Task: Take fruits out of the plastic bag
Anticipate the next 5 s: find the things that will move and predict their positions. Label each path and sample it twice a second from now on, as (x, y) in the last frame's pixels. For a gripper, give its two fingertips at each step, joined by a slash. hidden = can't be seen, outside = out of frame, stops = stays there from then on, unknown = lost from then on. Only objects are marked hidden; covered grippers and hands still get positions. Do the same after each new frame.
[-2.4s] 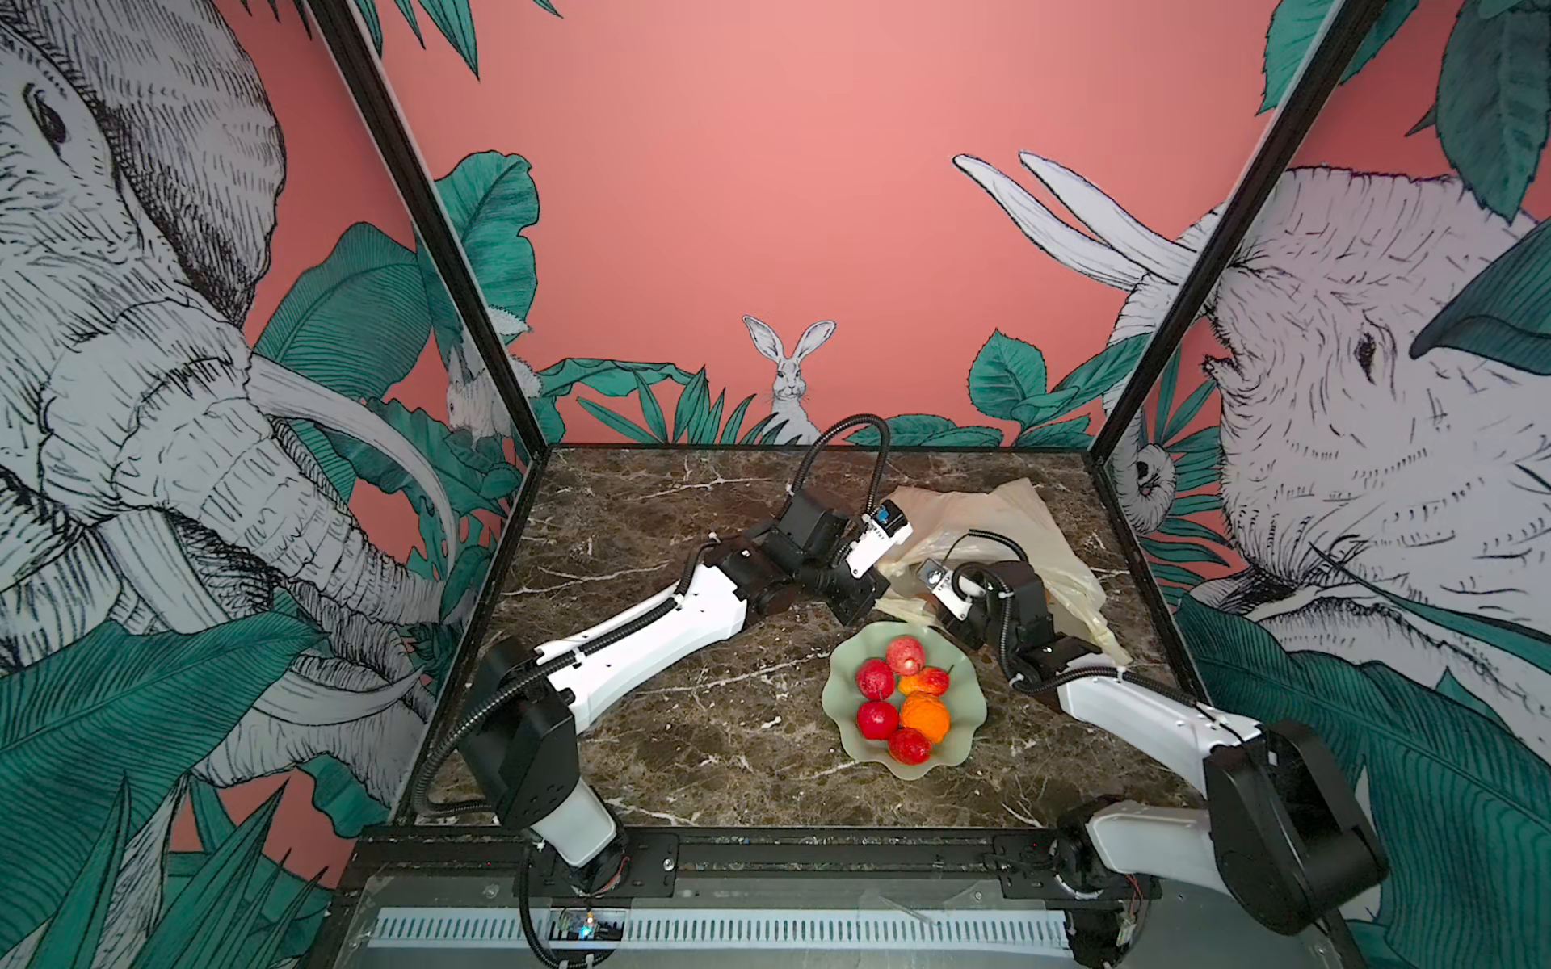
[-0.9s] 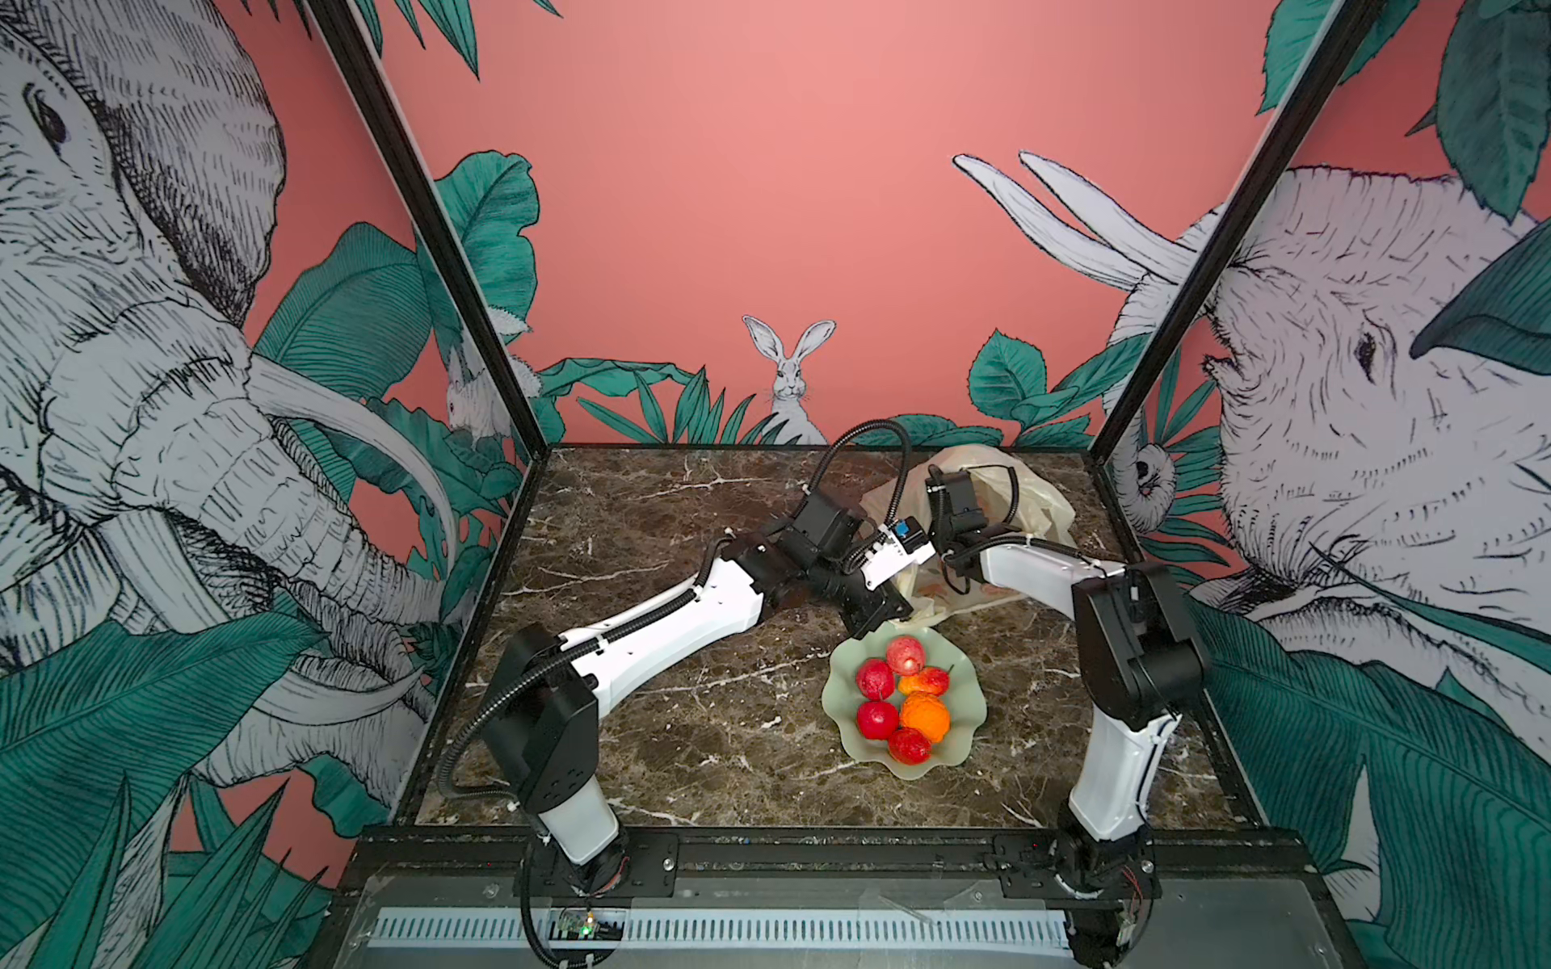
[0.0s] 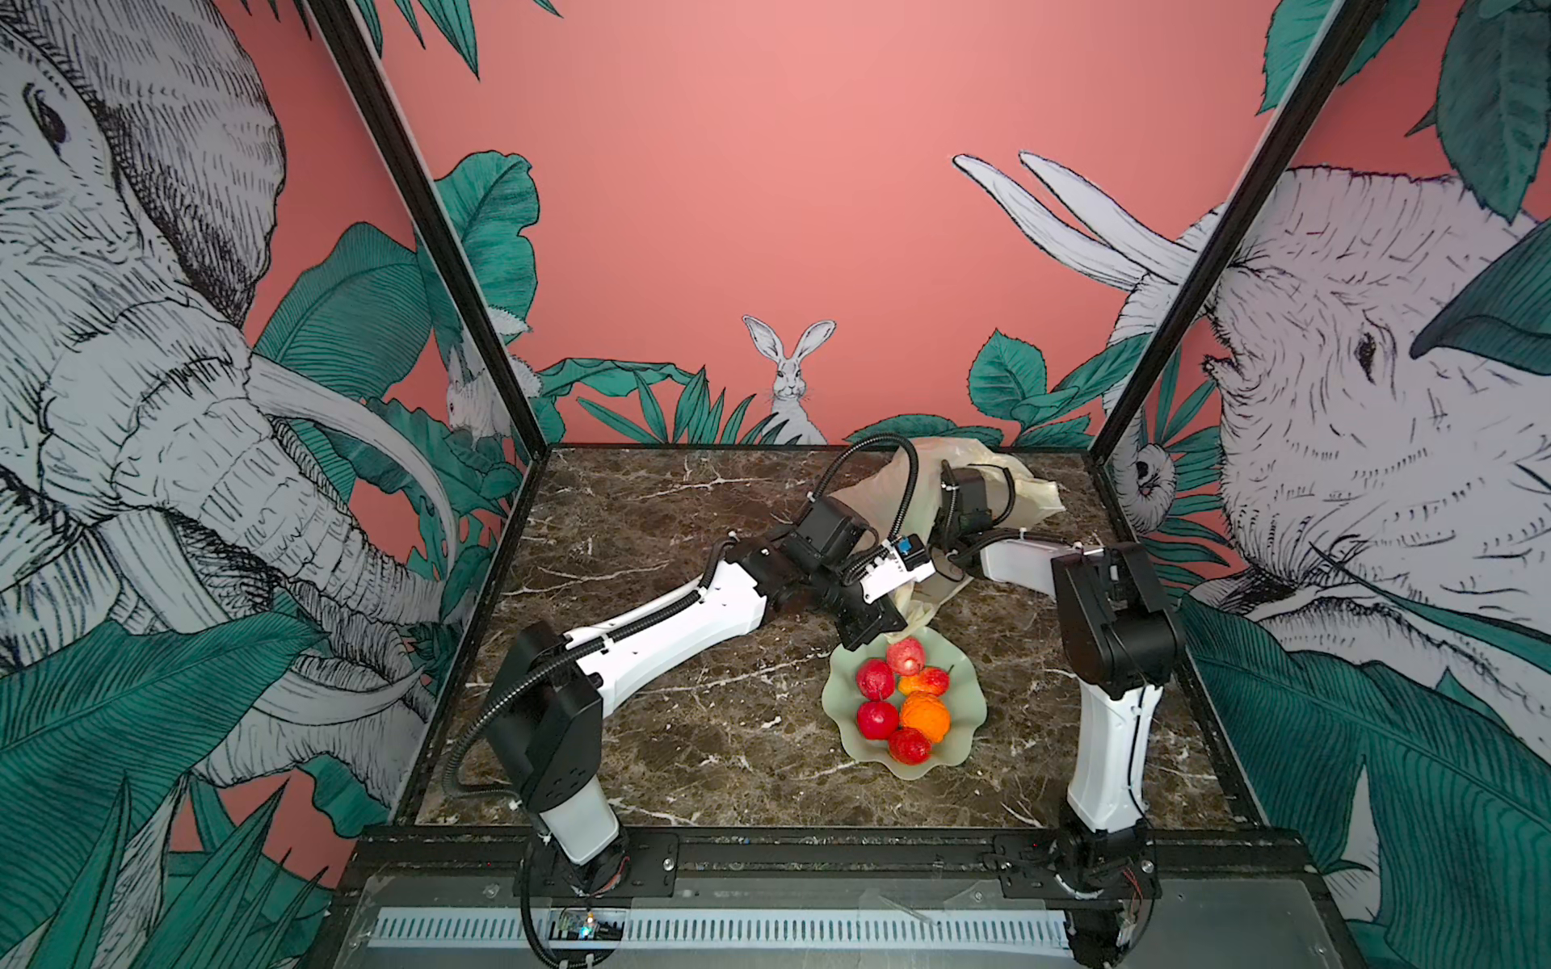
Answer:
beige plastic bag: (940, 516) (969, 533) (988, 545) (974, 545) (965, 541) (954, 534) (940, 523) (906, 514) (897, 514) (886, 523) (875, 538)
left gripper: (904, 625)/(897, 632) (880, 630)/(872, 637) (872, 642)/(865, 649) (877, 647)/(870, 654) (882, 645)/(875, 653) (887, 642)/(879, 650) (892, 637)/(885, 644) (887, 635)/(880, 642) (851, 618)/(843, 625) (850, 619)/(842, 626) (851, 649)/(843, 656)
right gripper: (938, 514)/(957, 501) (962, 532)/(979, 516) (975, 550)/(989, 529) (960, 555)/(972, 533) (957, 549)/(970, 527) (951, 541)/(966, 519) (943, 531)/(957, 509) (916, 516)/(931, 497) (902, 526)/(916, 504) (896, 537)/(909, 517) (890, 564)/(901, 540)

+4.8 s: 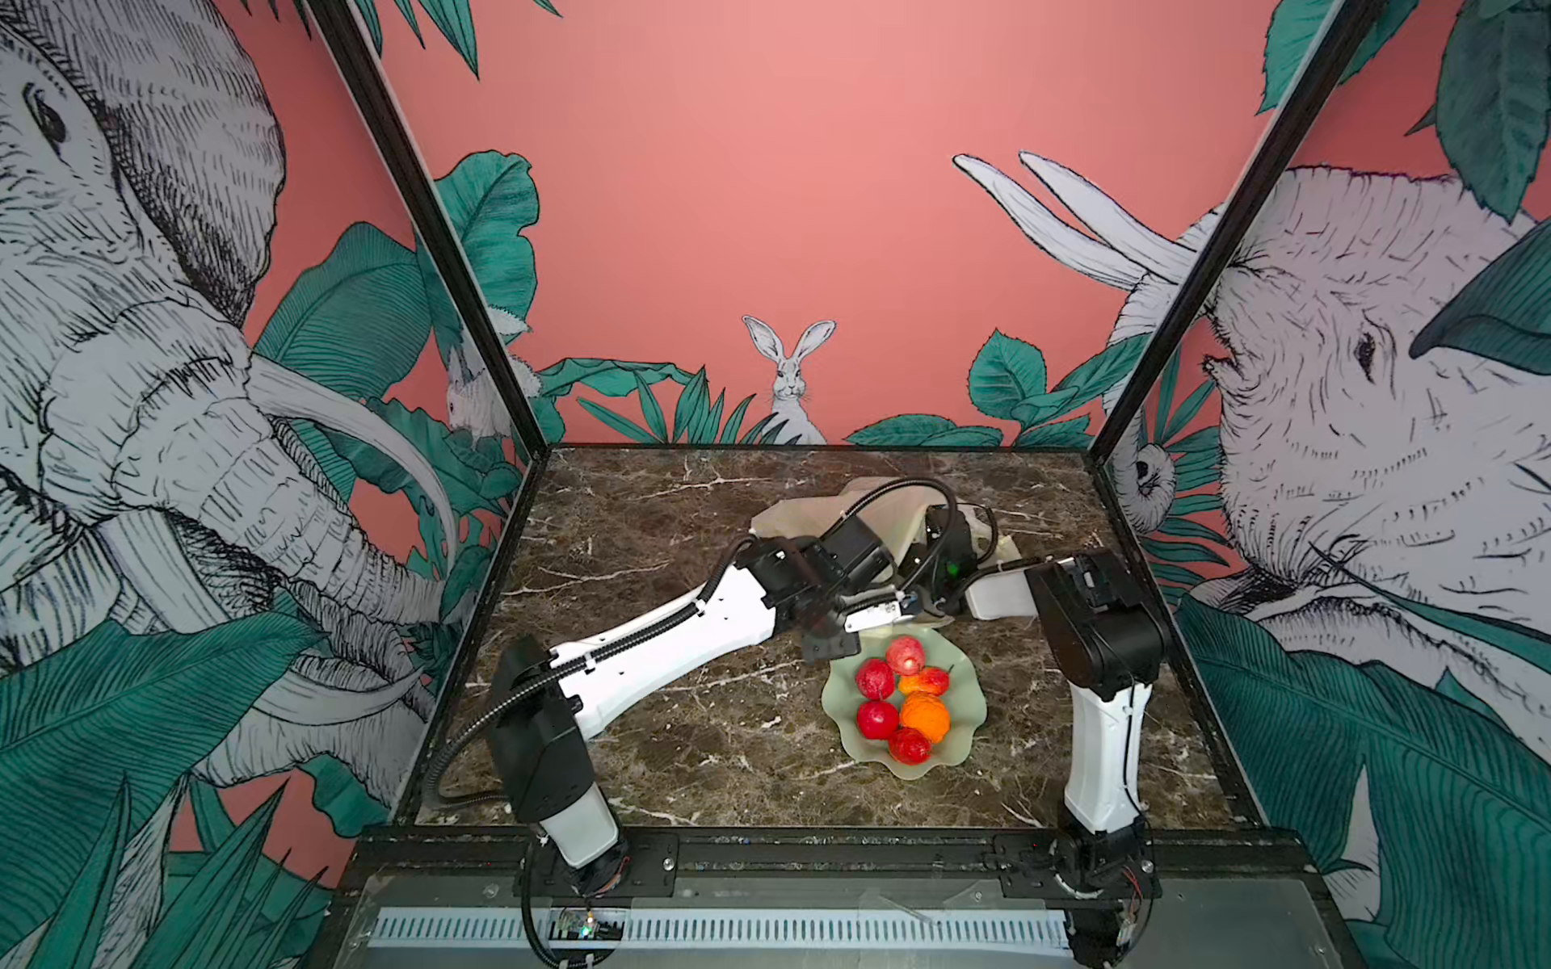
beige plastic bag: (877, 538) (871, 537) (865, 533) (856, 533) (850, 531) (844, 529) (835, 528) (821, 528) (814, 529) (814, 530) (851, 532)
left gripper: (863, 642)/(856, 649) (837, 658)/(830, 665) (840, 662)/(832, 669) (834, 662)/(827, 670) (828, 657)/(820, 665) (821, 652)/(814, 660) (817, 650)/(809, 657) (815, 653)/(808, 660) (809, 655)/(802, 663) (804, 652)/(796, 660) (801, 636)/(794, 643)
right gripper: (897, 567)/(906, 543) (878, 562)/(891, 539) (864, 568)/(879, 543) (854, 571)/(869, 544) (849, 569)/(864, 542) (844, 566)/(859, 539) (835, 563)/(850, 536) (826, 556)/(840, 530) (825, 558)/(837, 531) (828, 565)/(834, 538) (834, 583)/(835, 558)

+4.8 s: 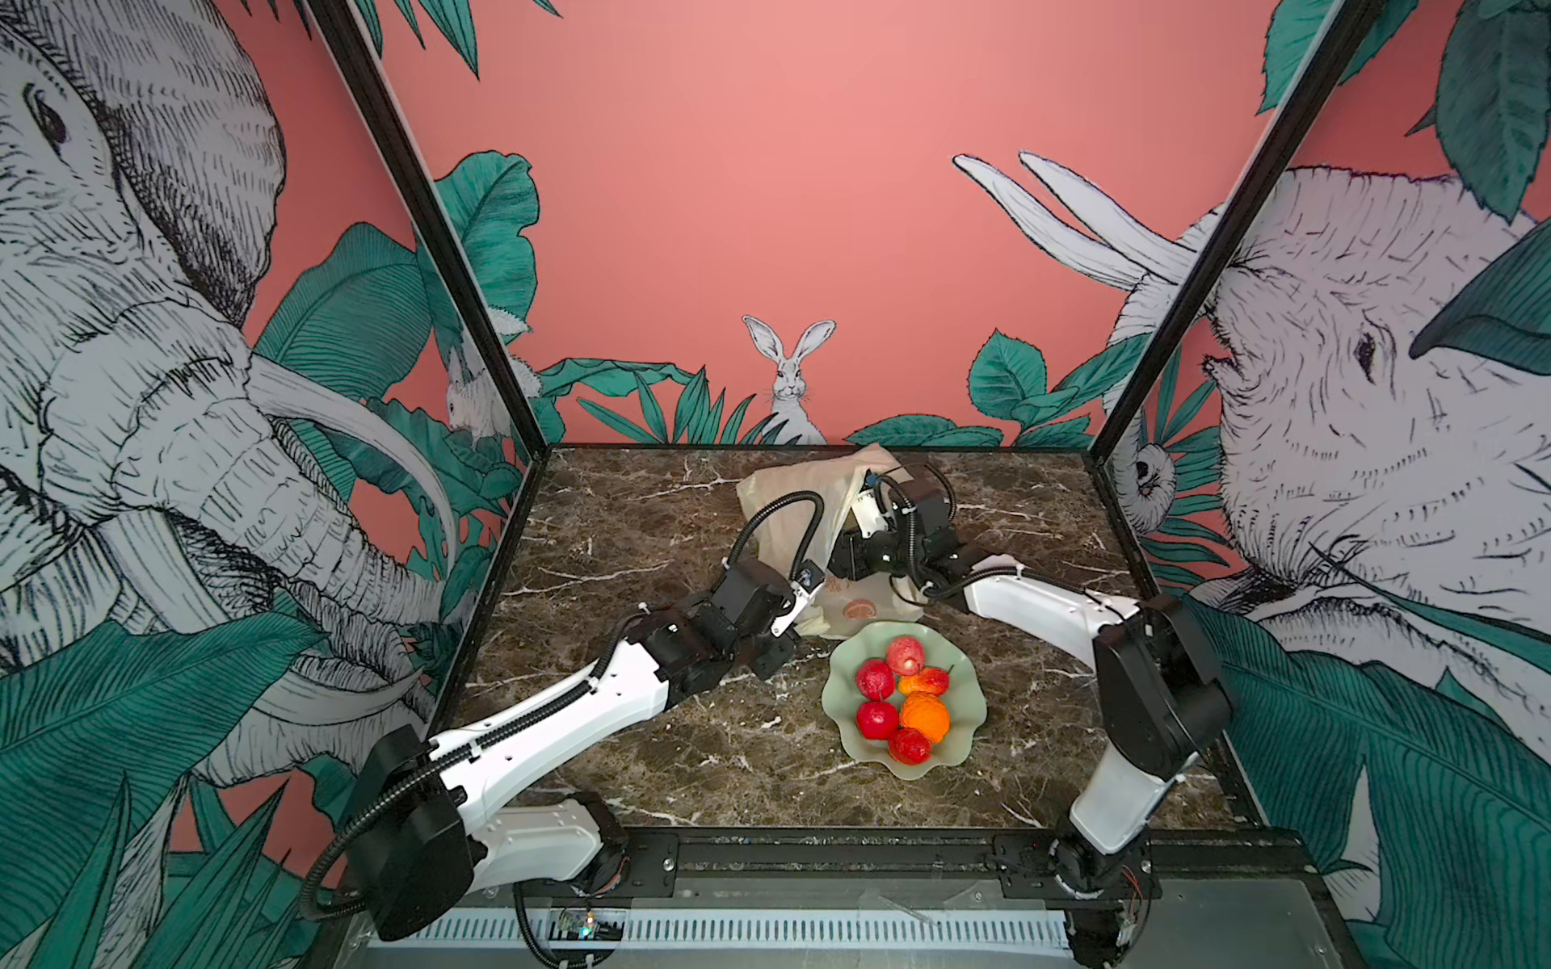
beige plastic bag: (829, 528) (873, 536) (881, 541) (886, 541) (897, 544) (901, 547) (904, 550) (902, 548) (902, 542) (909, 530) (917, 522)
red fruit: hidden (847, 587) (866, 631) (899, 658) (898, 685) (882, 713) (875, 722) (867, 730) stops
left gripper: (802, 642)/(795, 649) (800, 630)/(792, 637) (800, 628)/(792, 635) (808, 627)/(801, 635) (815, 633)/(808, 641) (817, 635)/(809, 642) (819, 635)/(812, 642) (819, 637)/(812, 644) (827, 635)/(820, 642) (810, 568)/(801, 588) (823, 486)/(818, 513)
right gripper: (829, 569)/(834, 545) (840, 599)/(838, 575) (861, 643)/(859, 621) (886, 677)/(896, 649) (882, 696)/(903, 677) (873, 713)/(900, 723) (870, 724)/(899, 744) (880, 684)/(909, 703) (859, 606)/(867, 589) (862, 580)/(869, 553) (864, 576)/(876, 549)

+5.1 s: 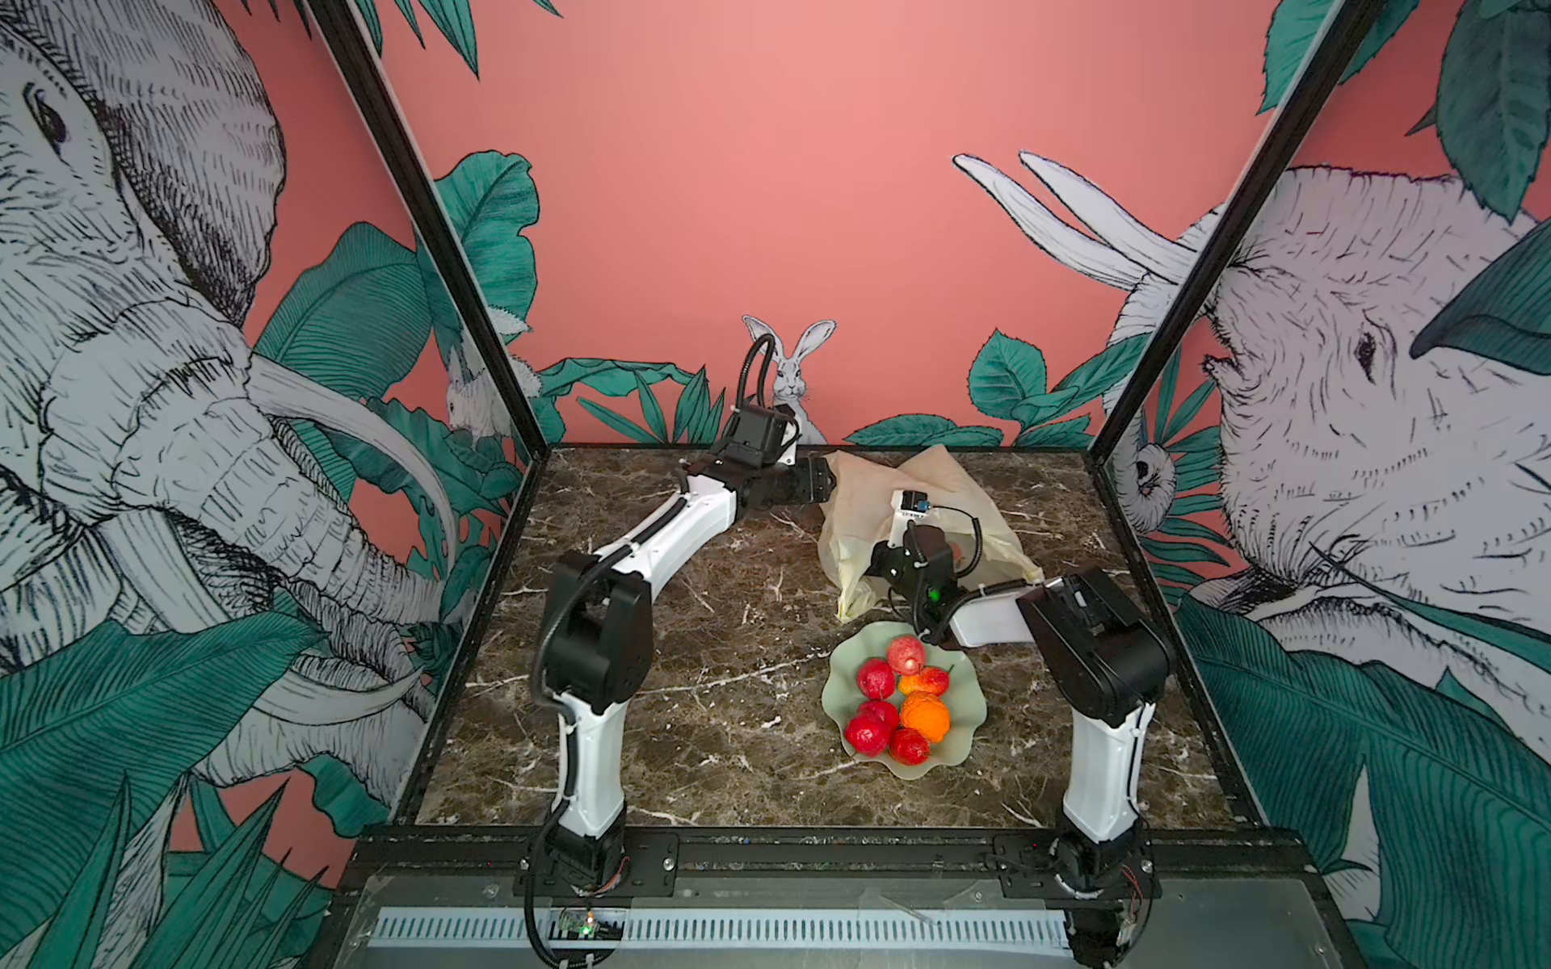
beige plastic bag: (919, 521) (919, 521) (908, 524) (889, 527) (878, 522) (867, 517) (853, 514) (834, 514) stops
left gripper: (834, 470)/(831, 497) (846, 472)/(842, 488) (846, 493)/(842, 504) (827, 516)/(825, 526) (821, 518)/(819, 528) (815, 520)/(813, 530) (807, 525)/(805, 534) (796, 534)/(794, 542) (822, 512)/(820, 521) (828, 503)/(826, 512) (803, 512)/(801, 522)
right gripper: (863, 577)/(875, 550) (859, 573)/(873, 548) (877, 562)/(895, 539) (895, 550)/(917, 526) (878, 550)/(893, 527) (861, 550)/(870, 528) (844, 546)/(852, 524) (826, 537)/(842, 513) (851, 543)/(861, 517) (869, 543)/(875, 517) (870, 537)/(878, 510)

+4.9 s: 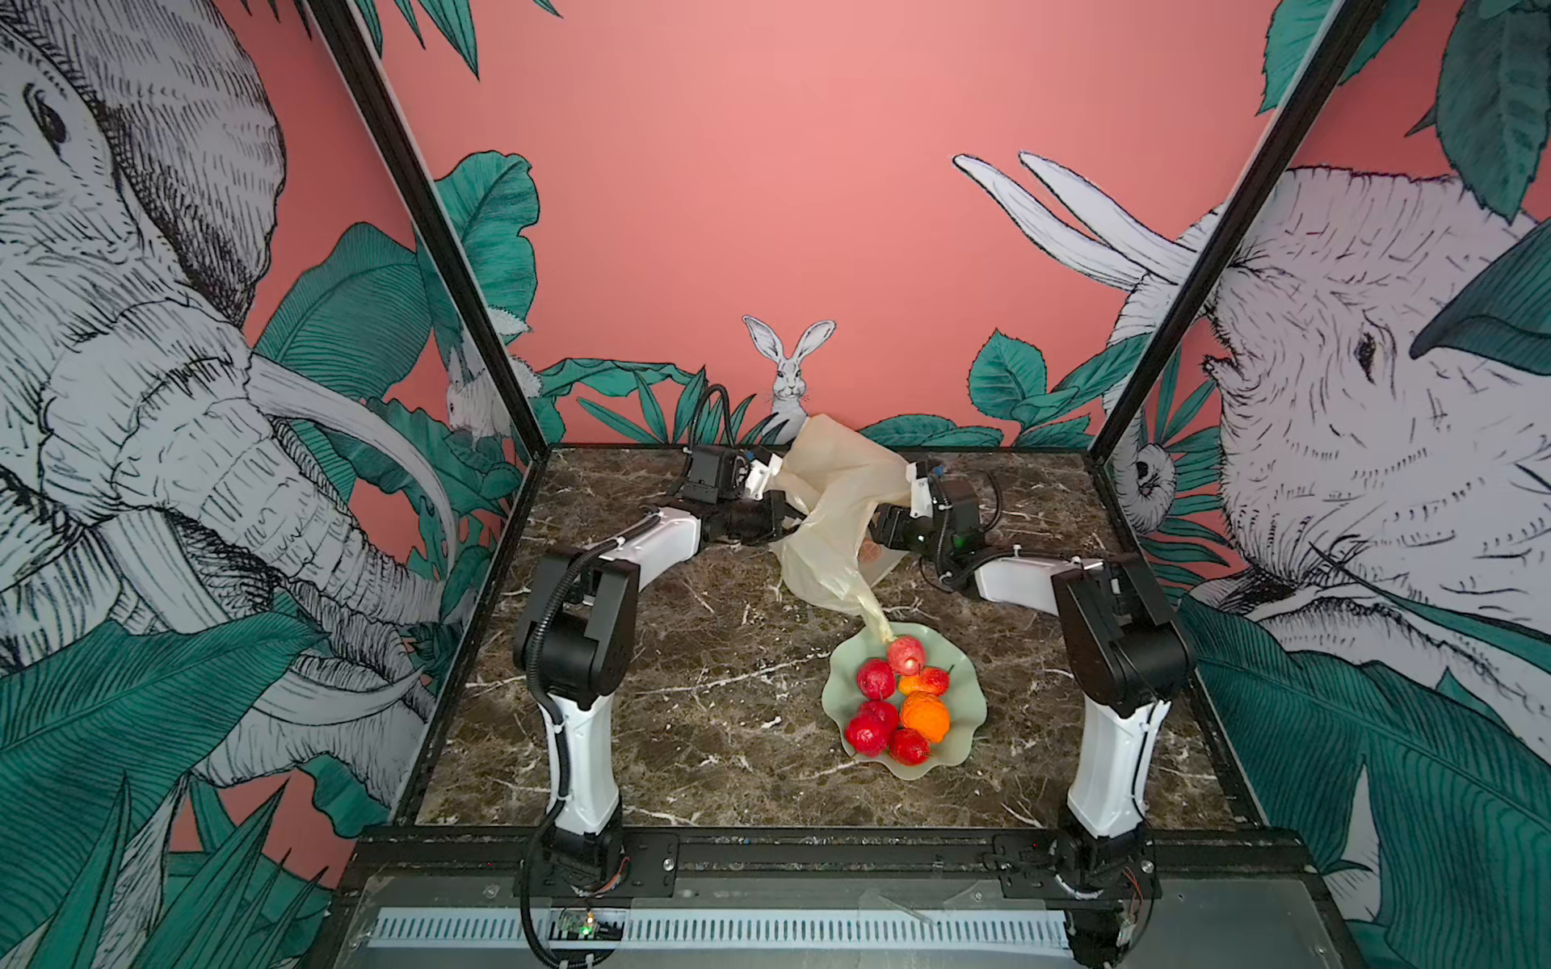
yellow-red mango: hidden hidden hidden hidden hidden (885, 538) (882, 562) (883, 562) (884, 567) (917, 574) (943, 637)
right gripper: (868, 535)/(875, 509) (872, 527)/(880, 500) (873, 514)/(880, 487) (874, 514)/(881, 487) (882, 516)/(888, 489) (920, 559)/(929, 533) (915, 581)/(926, 555) (881, 561)/(894, 541) (873, 564)/(894, 555) (905, 573)/(924, 561) (928, 626)/(944, 607)

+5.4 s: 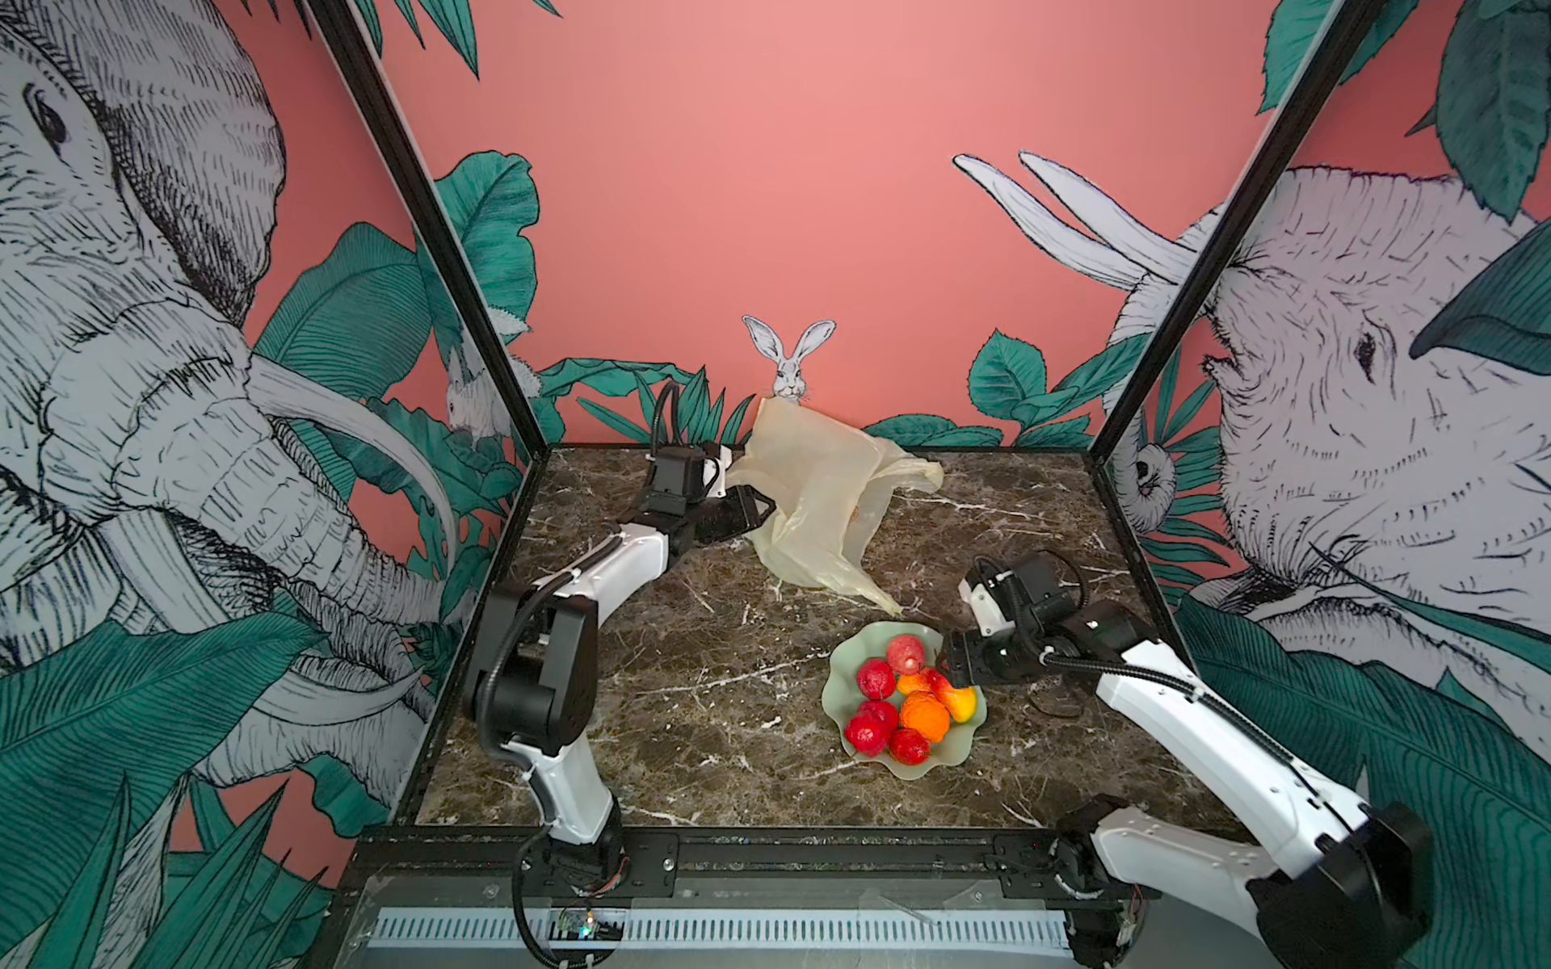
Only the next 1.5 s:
left gripper: (773, 499)/(766, 518) (674, 542)/(680, 575) (648, 593)/(650, 621) (662, 591)/(664, 618)
right gripper: (938, 676)/(952, 652) (987, 617)/(991, 581) (990, 633)/(995, 606) (1003, 623)/(1008, 596)

